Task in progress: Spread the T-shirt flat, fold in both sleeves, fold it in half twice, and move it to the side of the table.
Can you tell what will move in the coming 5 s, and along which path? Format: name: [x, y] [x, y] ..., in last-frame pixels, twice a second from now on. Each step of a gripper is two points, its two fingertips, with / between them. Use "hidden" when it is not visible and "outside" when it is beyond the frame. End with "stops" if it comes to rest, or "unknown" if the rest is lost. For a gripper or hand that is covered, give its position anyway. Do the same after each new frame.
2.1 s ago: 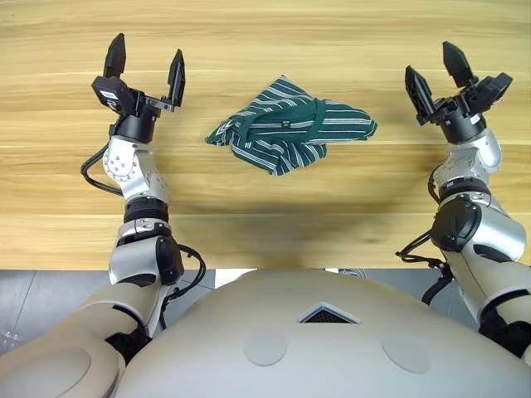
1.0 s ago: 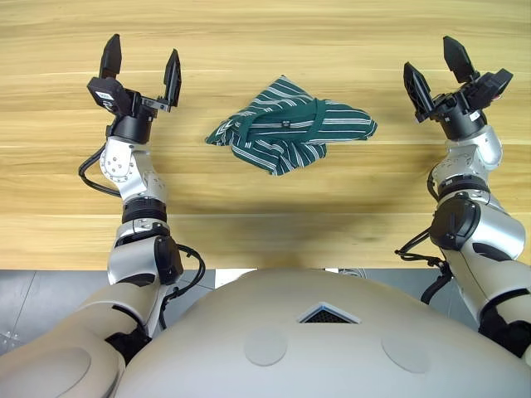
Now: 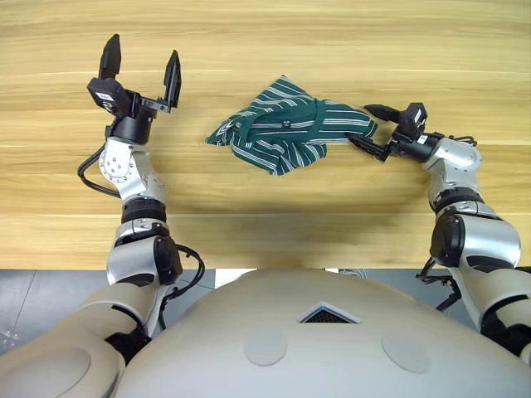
green striped T-shirt: [288, 126] [289, 125] [289, 125] [288, 125] [287, 125] [285, 103] [290, 48] [311, 8] [284, 8] [303, 17] [301, 58]
left gripper: [117, 34]/[175, 50] [118, 34]/[176, 51] [160, 109]/[198, 147] [185, 120]/[210, 145] [211, 132]/[223, 143] [214, 92]/[218, 95] [189, 0]/[194, 0] outside outside outside outside
right gripper: [346, 133]/[364, 106] [351, 128]/[363, 114] [353, 124]/[357, 119] [351, 126]/[354, 121] [349, 127]/[352, 122] [353, 86]/[356, 82] [365, 4]/[369, 0] outside outside outside outside

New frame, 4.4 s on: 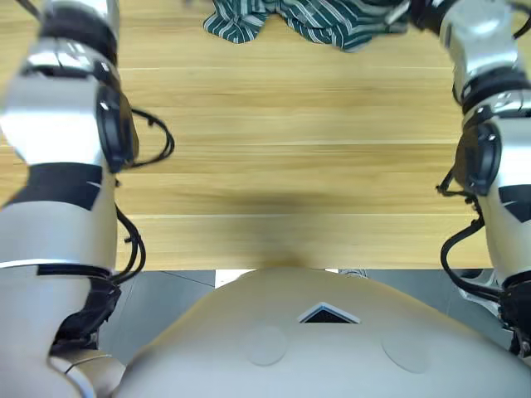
green striped T-shirt: [303, 8] [301, 50] [300, 91] [299, 127] [298, 138] [302, 149] [310, 159] [312, 161] [304, 154] stops
left gripper: outside outside outside [237, 201]/[237, 204] [235, 215]/[235, 218] [225, 198]/[231, 215] [210, 160]/[225, 200] [174, 133]/[209, 159] [165, 166]/[202, 172] [185, 168]/[210, 172] [198, 167]/[206, 169]
right gripper: outside outside outside [380, 175]/[379, 166] [384, 194]/[379, 172] [390, 200]/[384, 170] [396, 196]/[393, 163] [351, 178]/[350, 151] [322, 165]/[323, 141] [318, 164]/[319, 141] [318, 163]/[318, 140]

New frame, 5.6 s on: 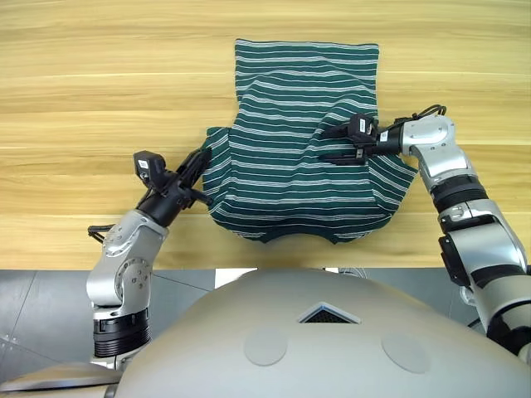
green striped T-shirt: [305, 147] [310, 141] [310, 140] [309, 138] [303, 133] [300, 128] stops
left gripper: [207, 148]/[211, 149] [257, 167]/[260, 170] [259, 125]/[272, 135] [255, 60]/[283, 83] [259, 71]/[287, 93] [254, 68]/[283, 88] [256, 68]/[285, 89] [256, 68]/[284, 90] [256, 69]/[284, 90] [255, 69]/[283, 90] [260, 70]/[288, 91]
right gripper: [319, 158]/[320, 134] [319, 154]/[322, 130] [325, 147]/[329, 121] [369, 146]/[379, 121] [412, 165]/[429, 149] [391, 156]/[411, 143] [388, 156]/[416, 140] [390, 160]/[414, 146] [386, 158]/[397, 148] [382, 151]/[386, 146] [358, 153]/[361, 148]

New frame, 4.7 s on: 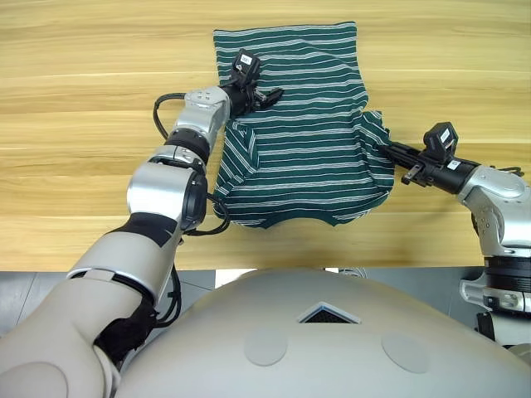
green striped T-shirt: [299, 129] [295, 128] [292, 129] [291, 129] [291, 128] [291, 130] [291, 131] [292, 129] [293, 129] [295, 144] [302, 147]
left gripper: [255, 69]/[283, 90] [264, 70]/[291, 91] [265, 70]/[293, 92] [256, 66]/[286, 86] [185, 76]/[223, 109] [165, 133]/[190, 173] [202, 163]/[210, 202] [229, 165]/[228, 200] [239, 179]/[236, 197] [233, 196]/[231, 203] [228, 170]/[228, 179]
right gripper: [377, 148]/[380, 143] [346, 156]/[348, 151] [329, 172]/[339, 160] [335, 158]/[343, 137] [359, 171]/[368, 141] [371, 192]/[375, 157] [366, 196]/[359, 165] [358, 187]/[349, 169] [351, 179]/[348, 174] [359, 197]/[355, 190] [384, 181]/[382, 171]

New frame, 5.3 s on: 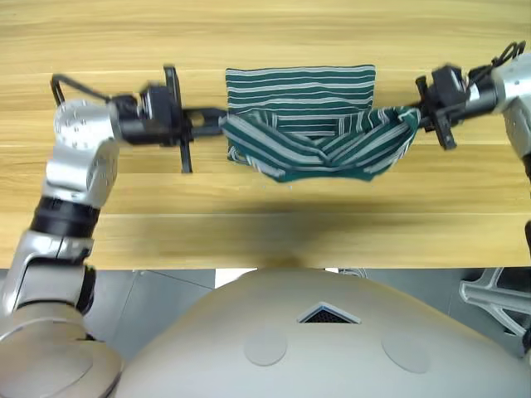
green striped T-shirt: [308, 124] [302, 114] [297, 104] [304, 107] [289, 105] [283, 105] [284, 106] [284, 106] [284, 106] [284, 106] [273, 121]
left gripper: [236, 116]/[236, 126] [234, 104]/[235, 111] [231, 91]/[234, 95] [246, 99]/[249, 103] [205, 85]/[210, 90] [215, 95]/[223, 103] [204, 101]/[226, 116] [170, 100]/[213, 126] [194, 100]/[237, 126] [212, 109]/[248, 134] [210, 136]/[245, 160]
right gripper: [398, 124]/[397, 114] [381, 114]/[380, 107] [363, 104]/[363, 99] [361, 115]/[362, 108] [358, 100]/[370, 82] [342, 97]/[352, 73] [333, 97]/[341, 70] [327, 96]/[333, 66] [314, 110]/[317, 82] [313, 122]/[313, 94] [320, 121]/[322, 91]

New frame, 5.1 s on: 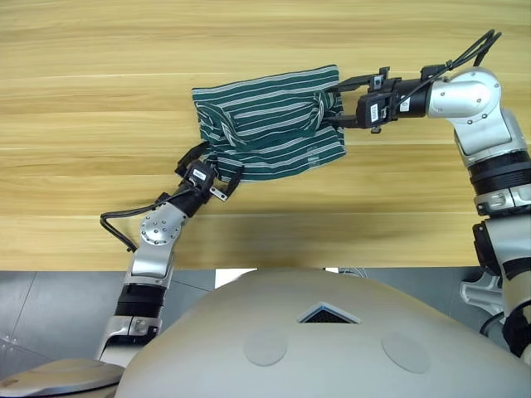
green striped T-shirt: [270, 125] [269, 129] [267, 133] [266, 134] [266, 134] [268, 132] [269, 131] [272, 132] [274, 133] stops
left gripper: [209, 142]/[244, 166] [216, 151]/[239, 168] [222, 161]/[234, 170] [222, 164]/[231, 170] [218, 164]/[229, 169] [221, 162]/[233, 168] [217, 162]/[235, 173] [205, 122]/[239, 153] [208, 84]/[247, 132] [209, 80]/[239, 124] [180, 70]/[217, 106]
right gripper: [322, 120]/[324, 90] [310, 119]/[310, 90] [298, 117]/[295, 90] [302, 94]/[304, 67] [318, 57]/[329, 29] [303, 111]/[310, 83] [292, 149]/[297, 127] [294, 152]/[299, 131] [298, 154]/[301, 131] [298, 156]/[300, 132] [300, 159]/[301, 134]

